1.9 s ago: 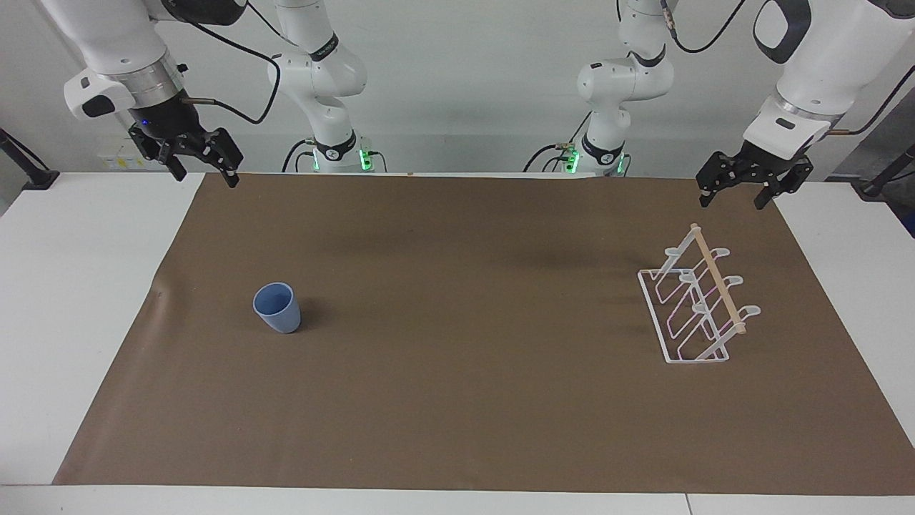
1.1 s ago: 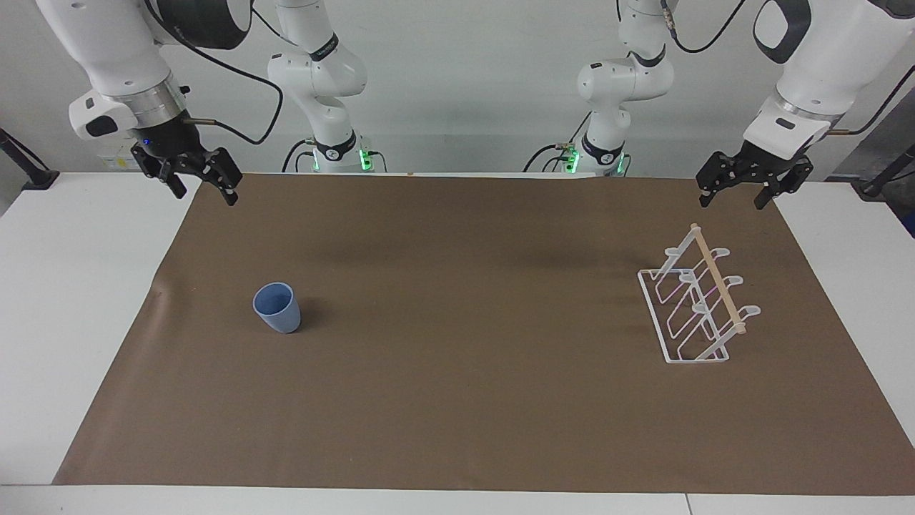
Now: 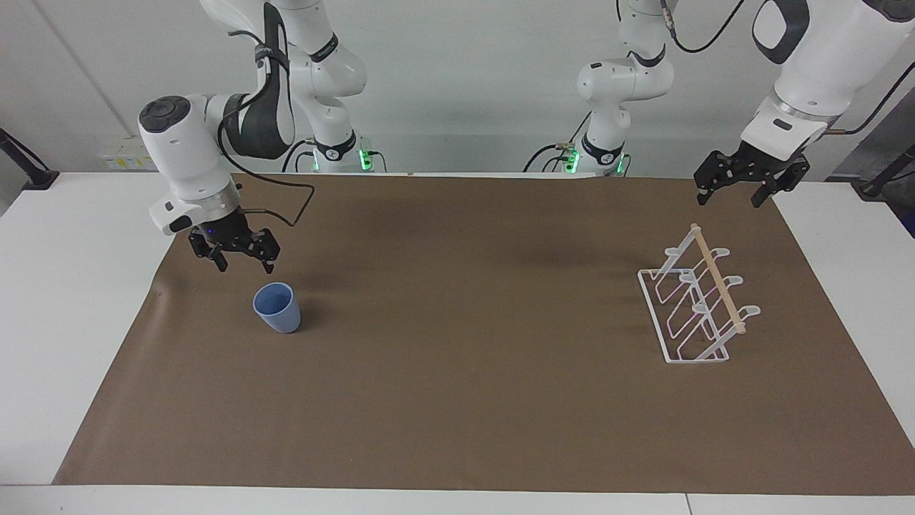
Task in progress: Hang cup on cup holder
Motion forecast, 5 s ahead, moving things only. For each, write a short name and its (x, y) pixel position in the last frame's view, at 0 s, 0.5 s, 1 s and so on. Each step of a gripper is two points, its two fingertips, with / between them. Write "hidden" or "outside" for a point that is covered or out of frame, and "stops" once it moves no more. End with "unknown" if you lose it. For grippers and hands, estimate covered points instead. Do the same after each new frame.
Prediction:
blue cup: (277, 308) (277, 308) (277, 308) (277, 308) (276, 306) (275, 305) (279, 305) (304, 304) (346, 295) (392, 276) (446, 259)
robot's left gripper: (704, 201)/(755, 202) (695, 199)/(744, 202) (691, 199)/(740, 202) (691, 198)/(739, 201) (684, 195)/(731, 198) (665, 199)/(703, 193) (645, 203)/(667, 188) (636, 212)/(638, 191) (607, 225)/(593, 198) (553, 216)/(546, 188) (521, 225)/(516, 198)
robot's right gripper: (225, 269)/(268, 270) (226, 294)/(268, 296) (235, 299)/(276, 301) (243, 302)/(271, 303) (257, 304)/(259, 304) (256, 304)/(259, 304) (260, 304)/(263, 304) (285, 307)/(287, 307) (335, 302)/(337, 301) (381, 288)/(383, 286) (433, 273)/(435, 272)

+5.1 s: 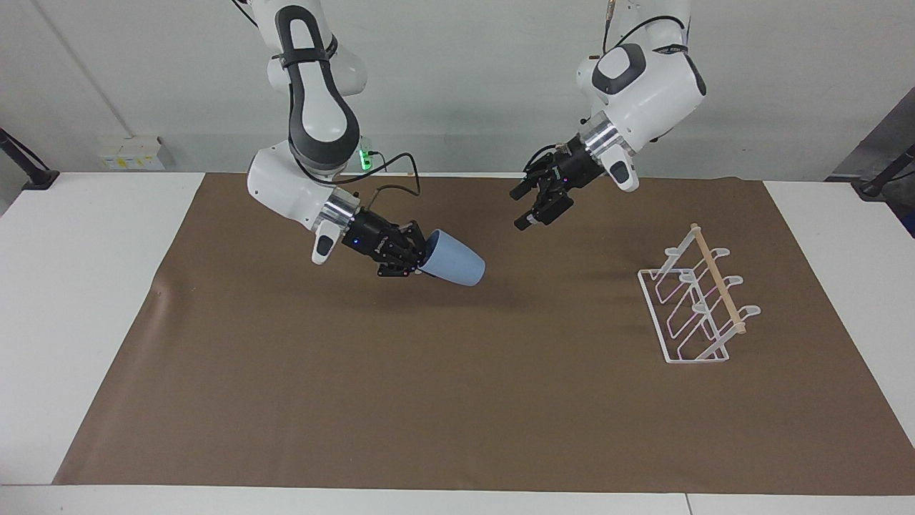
blue cup: (452, 257) (475, 246) (480, 236) (488, 221) stops
robot's left gripper: (518, 227)/(513, 199) (516, 247)/(505, 220) (518, 246)/(508, 223) (544, 254)/(529, 232) (556, 251)/(539, 231) (520, 234)/(513, 218) (513, 232)/(508, 217) (516, 239)/(512, 228) stops
robot's right gripper: (437, 272)/(439, 270) (459, 260)/(461, 258) (464, 251)/(466, 249) (472, 239)/(474, 236) (473, 238)/(475, 235) (477, 236)/(478, 233) (477, 236)/(478, 233) (477, 241)/(479, 239) stops

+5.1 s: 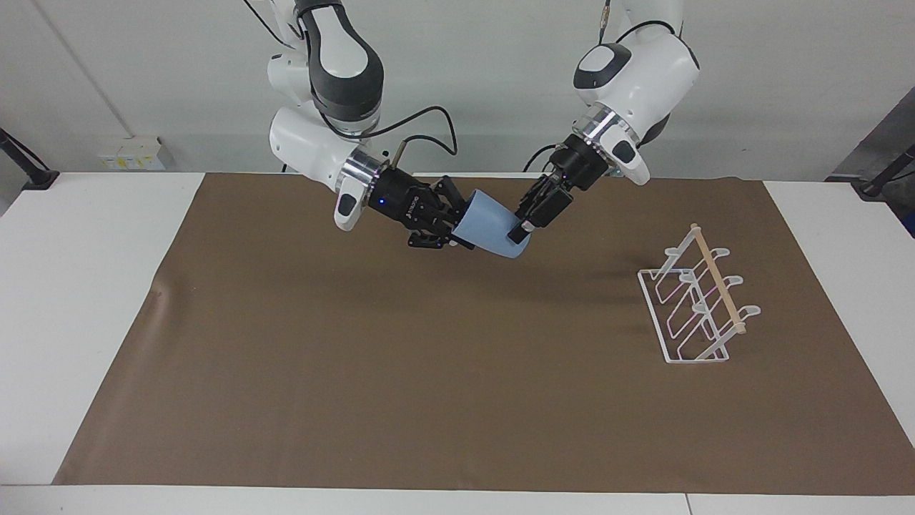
blue cup: (492, 225) (490, 226) (514, 239) (537, 251) (578, 264) (632, 270) (711, 289) (743, 304) (731, 308) (719, 306) (714, 307)
robot's left gripper: (514, 241)/(510, 230) (514, 243)/(509, 232) (536, 254)/(528, 242) (559, 265)/(556, 253) (594, 275)/(601, 262) (637, 278)/(656, 262) (727, 289)/(749, 270) (752, 311)/(778, 292) (733, 316)/(759, 297) (720, 313)/(747, 294) (717, 314)/(744, 296)
robot's right gripper: (475, 245)/(482, 235) (461, 254)/(485, 216) (453, 258)/(480, 219) (419, 270)/(458, 235) (357, 271)/(400, 242) (314, 257)/(364, 245) (262, 239)/(314, 236) (225, 206)/(278, 208) (216, 200)/(268, 204) (205, 192)/(257, 197) (217, 191)/(269, 194)

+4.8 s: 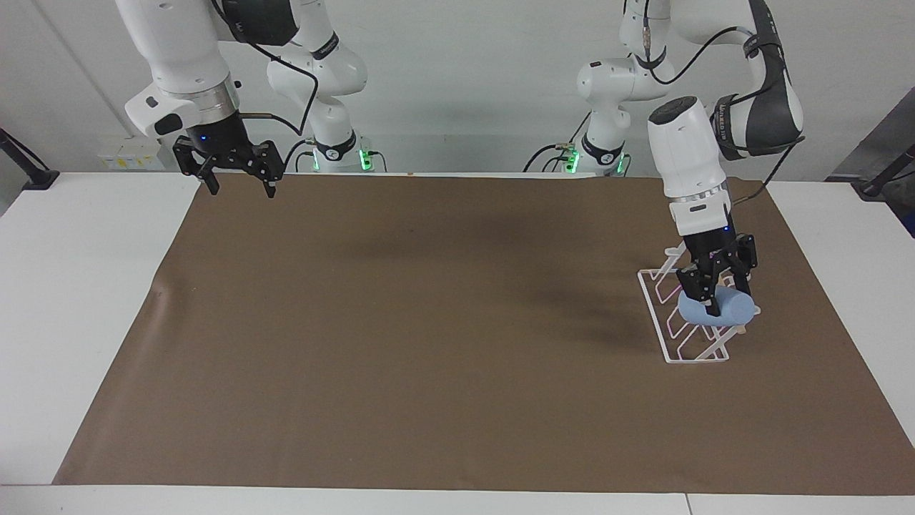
blue cup: (716, 306) (712, 308) (692, 317) (685, 319) stops
robot's left gripper: (717, 313)/(745, 295) (714, 313)/(741, 296) (705, 312)/(742, 289) (694, 311)/(728, 289) (668, 293)/(697, 271) (655, 247)/(697, 232) (665, 218)/(712, 213) (672, 198)/(721, 197) (678, 193)/(728, 192) (673, 191)/(722, 192) (673, 185)/(722, 187)

